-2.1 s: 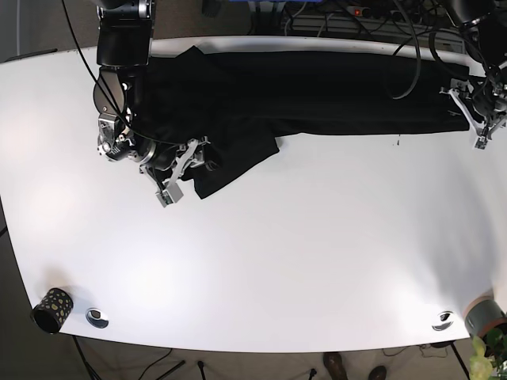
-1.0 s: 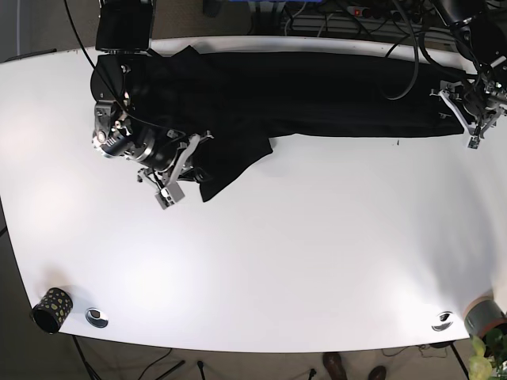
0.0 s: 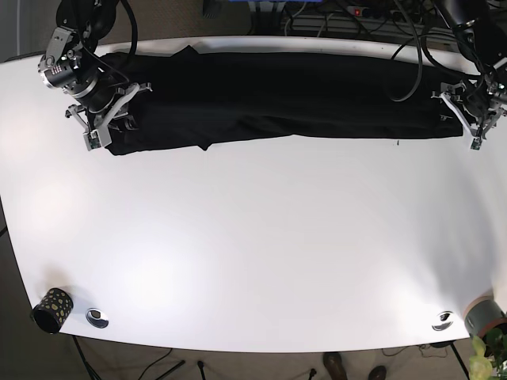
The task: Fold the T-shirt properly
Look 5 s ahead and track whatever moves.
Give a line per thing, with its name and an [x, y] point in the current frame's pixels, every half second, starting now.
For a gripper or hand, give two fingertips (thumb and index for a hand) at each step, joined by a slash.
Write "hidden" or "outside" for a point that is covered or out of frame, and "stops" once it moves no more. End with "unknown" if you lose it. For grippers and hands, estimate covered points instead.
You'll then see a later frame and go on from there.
black T-shirt: [272, 99] [272, 100] [273, 101] [273, 106] [270, 134] [265, 163] [265, 163] [264, 163] [254, 165] [236, 167] [224, 168]
robot's left gripper: [464, 125]/[441, 119] [464, 129]/[441, 123] [474, 155]/[449, 150] [457, 124]/[434, 118] [450, 147]/[429, 144] [449, 156]/[426, 157] [456, 150]/[431, 153] [448, 158]/[427, 161] [430, 161]/[426, 160] [364, 179]/[360, 177] [310, 191]/[307, 189]
robot's right gripper: [134, 127]/[127, 129] [128, 114]/[107, 117] [169, 120]/[148, 127] [178, 96]/[158, 102] [175, 150]/[155, 153] [166, 180]/[147, 182] stops

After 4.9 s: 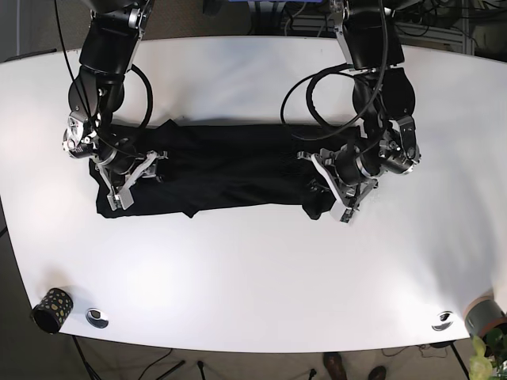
black T-shirt: [224, 168] [223, 169] [225, 169] [225, 169] [225, 169] [225, 169] [223, 169] [217, 167] [212, 165] stops
robot's left gripper: [313, 192]/[309, 191] [286, 188]/[269, 179] [269, 206]/[251, 193] [354, 205]/[335, 195] [407, 171]/[387, 164] [409, 168]/[389, 160] [409, 169]/[389, 161] [397, 169]/[377, 160] [384, 187]/[364, 177] [356, 205]/[336, 194] [322, 187]/[304, 176]
robot's right gripper: [165, 178]/[146, 180] [168, 178]/[148, 180] [172, 179]/[153, 181] [189, 194]/[168, 201] [278, 189]/[260, 200] [286, 193]/[269, 200] [294, 182]/[292, 183] [283, 174]/[281, 175] [258, 170]/[239, 181] [188, 208]/[161, 213] [91, 206]/[71, 197]

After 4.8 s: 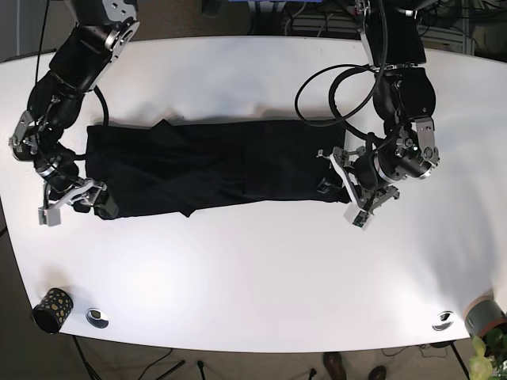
black T-shirt: [212, 165] [212, 165] [221, 167] [232, 169] [244, 171] [226, 177] [239, 181] [244, 183] [244, 182] [241, 178] [239, 174]
robot's left gripper: [342, 201]/[323, 191] [318, 179]/[301, 169] [352, 181]/[335, 172] [353, 181]/[336, 172] [352, 181]/[336, 172] [322, 183]/[305, 176] [289, 179]/[273, 173] [289, 179]/[273, 173] [289, 179]/[272, 173] [284, 181]/[269, 175] [328, 186]/[311, 178]
robot's right gripper: [115, 216]/[91, 212] [79, 195]/[63, 182] [97, 180]/[82, 168] [158, 184]/[137, 177] [143, 179]/[141, 179] [146, 191]/[143, 192] [217, 193]/[214, 194] [238, 198]/[236, 199] [264, 189]/[256, 197] [276, 185]/[251, 210] [270, 163]/[246, 188]

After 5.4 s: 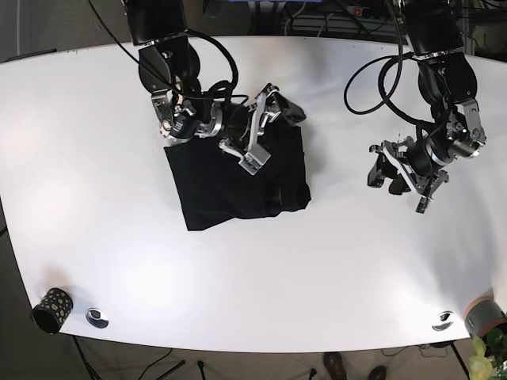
black T-shirt: [239, 169] [239, 169] [246, 171] [252, 173] [258, 175] [264, 176] [269, 178] [288, 177] [314, 177] [334, 181] [353, 184]
robot's left gripper: [391, 193]/[372, 186] [369, 193]/[351, 182] [280, 204]/[263, 189] [305, 205]/[288, 194] [324, 220]/[307, 208] [282, 174]/[266, 156] [305, 164]/[288, 150] [348, 192]/[332, 179] [371, 220]/[353, 206] [372, 215]/[338, 203] [359, 183]/[325, 173]
robot's right gripper: [295, 125]/[272, 146] [255, 175]/[228, 193] [202, 223]/[189, 226] [204, 207]/[193, 208] [196, 224]/[184, 228] [195, 232]/[183, 235] [208, 217]/[197, 220] [211, 183]/[200, 188] [276, 139]/[266, 149] [279, 151]/[269, 161] [251, 163]/[240, 172]

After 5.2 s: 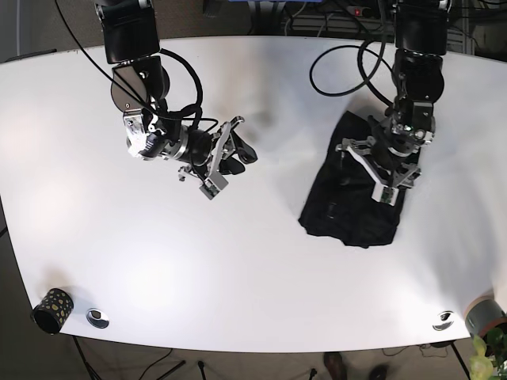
black T-shirt: [361, 186] [455, 163] [480, 152] [501, 142] stops
robot's left gripper: [381, 179]/[348, 170] [485, 157]/[457, 156] outside outside/[499, 182] [475, 208]/[439, 204] [405, 192]/[368, 185] [372, 131]/[335, 124] [360, 61]/[322, 53] outside outside outside
robot's right gripper: [250, 161]/[239, 170] [251, 165]/[240, 174] [255, 167]/[244, 177] [239, 174]/[228, 184] [197, 215]/[182, 225] [149, 206]/[134, 210] [135, 143]/[121, 145] [141, 74]/[127, 76] [155, 6]/[141, 8] outside outside

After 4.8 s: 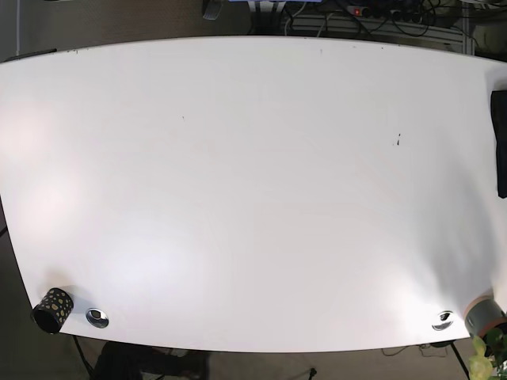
sage green T-shirt: hidden [85, 371] [143, 350] [226, 315] [230, 231] [230, 212] stops
human hand: outside outside outside [65, 363]/[89, 373] [19, 337]/[31, 344] outside outside outside [391, 301]/[410, 300] [447, 229]/[464, 224] [492, 172]/[505, 162]
robot's left gripper: outside outside outside outside outside outside [366, 27]/[329, 16] [372, 62]/[333, 53] [390, 70]/[351, 65] [406, 79]/[367, 77] [413, 79]/[374, 78]
robot's right gripper: outside [178, 3]/[166, 5] [175, 7]/[163, 8] outside outside outside outside/[133, 2] [141, 65]/[126, 69] [152, 125]/[137, 131] [192, 165]/[174, 179] [280, 149]/[265, 179]

